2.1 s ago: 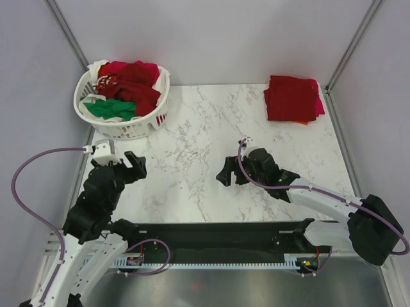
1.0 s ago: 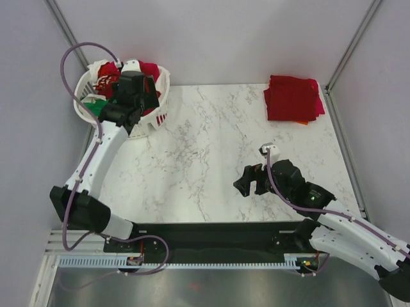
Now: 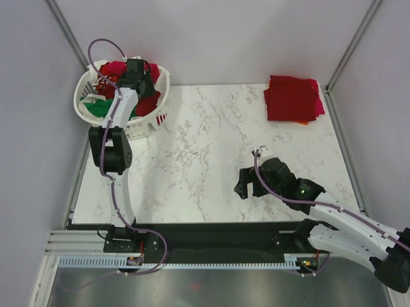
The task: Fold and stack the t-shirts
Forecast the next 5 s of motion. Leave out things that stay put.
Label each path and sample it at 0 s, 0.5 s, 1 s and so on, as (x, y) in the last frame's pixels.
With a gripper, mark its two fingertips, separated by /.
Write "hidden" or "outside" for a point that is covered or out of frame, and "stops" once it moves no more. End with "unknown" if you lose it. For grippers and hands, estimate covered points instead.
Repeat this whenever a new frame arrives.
dark red t-shirt: (132, 89) (133, 90) (147, 67) (230, 176) (237, 188) (238, 196) (238, 196) (238, 196) (236, 195) (217, 189) (189, 176)
robot's left gripper: (140, 96)/(151, 93) (142, 95)/(142, 95) (145, 14)/(145, 14) (176, 107)/(196, 109) (171, 169)/(189, 168) (174, 154)/(194, 153) (222, 129)/(238, 130) (227, 139)/(238, 140) (231, 142)/(235, 143) (228, 142)/(228, 142) (159, 126)/(159, 126)
robot's right gripper: (235, 189)/(254, 183) (235, 190)/(254, 184) (240, 181)/(260, 177) (276, 154)/(299, 160) (248, 181)/(268, 182) (228, 221)/(249, 213) (259, 187)/(280, 188) (260, 187)/(282, 188) (259, 187)/(282, 187) (253, 190)/(276, 187) (214, 219)/(234, 207)

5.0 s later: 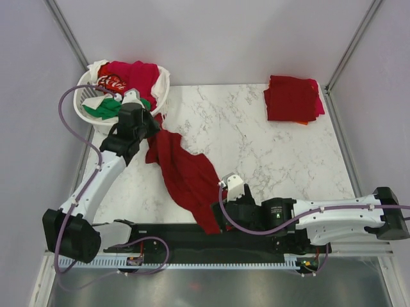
dark red t-shirt: (189, 176) (185, 178) (185, 178) (185, 178) (185, 178) (185, 178) (186, 179) (188, 180) (188, 179) (188, 172) (203, 166)
robot's left gripper: (158, 124)/(158, 124) (158, 163)/(160, 162) (151, 164)/(154, 163) (175, 167)/(183, 166) (171, 163)/(181, 163) (173, 162)/(181, 163) (177, 163)/(177, 163) (164, 144)/(164, 144) (156, 158)/(156, 158) (134, 136)/(134, 136) (38, 132)/(38, 132)
robot's right gripper: (215, 218)/(235, 205) (219, 217)/(240, 209) (226, 205)/(246, 203) (227, 204)/(246, 202) (228, 204)/(247, 202) (227, 202)/(245, 200) (226, 201)/(244, 199) (226, 203)/(243, 201) (234, 204)/(237, 204) (241, 152)/(241, 152) outside

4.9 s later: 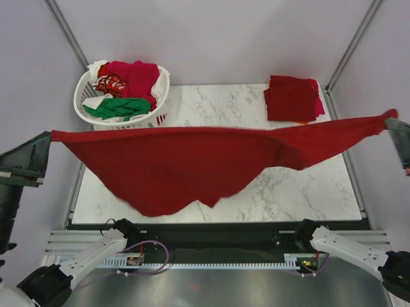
dark red t-shirt: (200, 159) (218, 193) (230, 187) (223, 183) (215, 179) (214, 178) (214, 177) (213, 174) (214, 169) (216, 166) (216, 166)
robot's left gripper: (50, 129)/(50, 129) (57, 129)/(57, 129) (111, 105)/(111, 105) (147, 98)/(166, 94) (140, 112)/(159, 109) (152, 144)/(168, 141) (140, 144)/(157, 142) (138, 145)/(154, 143) (138, 145)/(155, 143) (144, 141)/(160, 139) (179, 101)/(194, 100)
robot's right gripper: (387, 114)/(387, 114) (384, 122)/(384, 122) (342, 93)/(342, 93) (266, 95)/(285, 100) (258, 77)/(279, 81) (236, 117)/(253, 119) (228, 114)/(245, 117) (211, 101)/(225, 106) (225, 93)/(239, 98) (221, 81)/(236, 84) (225, 132)/(242, 133)

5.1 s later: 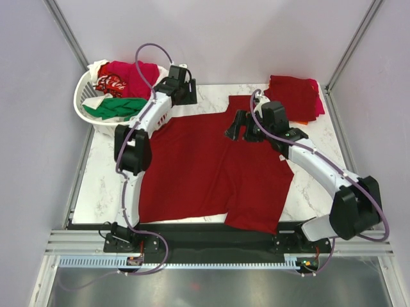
robot's left gripper: (180, 102)/(194, 101) (173, 100)/(186, 98) (158, 100)/(173, 97) (148, 141)/(165, 139) (134, 165)/(152, 162) (134, 167)/(152, 164) (135, 167)/(153, 164) (136, 167)/(153, 164) (147, 177)/(162, 173) (145, 184)/(159, 178) (150, 197)/(164, 191)
robot's right gripper: (225, 134)/(242, 135) (230, 143)/(247, 141) (231, 153)/(250, 152) (253, 164)/(273, 166) (250, 220)/(271, 221) (250, 233)/(269, 230) (246, 203)/(250, 203) (250, 222)/(273, 221) (247, 229)/(265, 229) (257, 215)/(257, 215) (280, 199)/(280, 199)

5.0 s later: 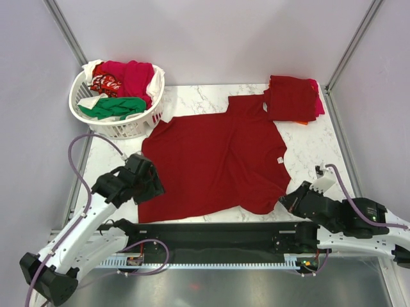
robot's left gripper: (150, 197)/(164, 191) (153, 215)/(166, 210) (155, 225)/(170, 221) (156, 224)/(167, 221) (159, 221)/(167, 220) (154, 219)/(173, 215) (185, 182)/(187, 181) (181, 182)/(181, 182) (173, 208)/(173, 208) (161, 205)/(162, 204) (166, 188)/(168, 188)
robot's right gripper: (280, 199)/(280, 199) (286, 184)/(286, 184) (282, 186)/(282, 186) (280, 187)/(280, 187) (279, 186)/(279, 186) (277, 182)/(277, 182) (279, 181)/(279, 181) (276, 181)/(276, 181) (274, 200)/(274, 200) (275, 181)/(275, 181) (270, 151)/(270, 151)

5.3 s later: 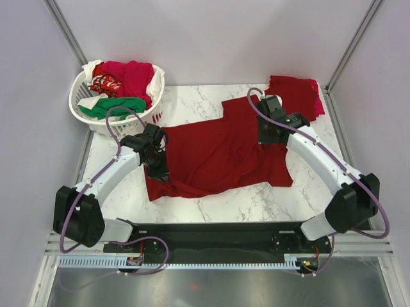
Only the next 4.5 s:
dark red t-shirt: (220, 152) (219, 150) (218, 150) (218, 150) (218, 150) (218, 150) (219, 150) (225, 156) (228, 167) (229, 169)
robot's left gripper: (167, 181)/(168, 180) (159, 178)/(160, 178) (144, 169)/(164, 163) (150, 186)/(167, 176) (150, 197)/(165, 184) (146, 200)/(158, 188) (155, 184)/(155, 184) (151, 185)/(151, 185) (147, 206)/(157, 193) (148, 188)/(158, 179)
robot's right gripper: (264, 140)/(264, 140) (259, 130)/(259, 130) (262, 133)/(284, 135) (275, 167)/(293, 177) (283, 172)/(293, 180) (285, 173)/(285, 173) (286, 172)/(287, 172) (312, 169)/(312, 169) (313, 165)/(325, 183) (284, 151)/(299, 164)

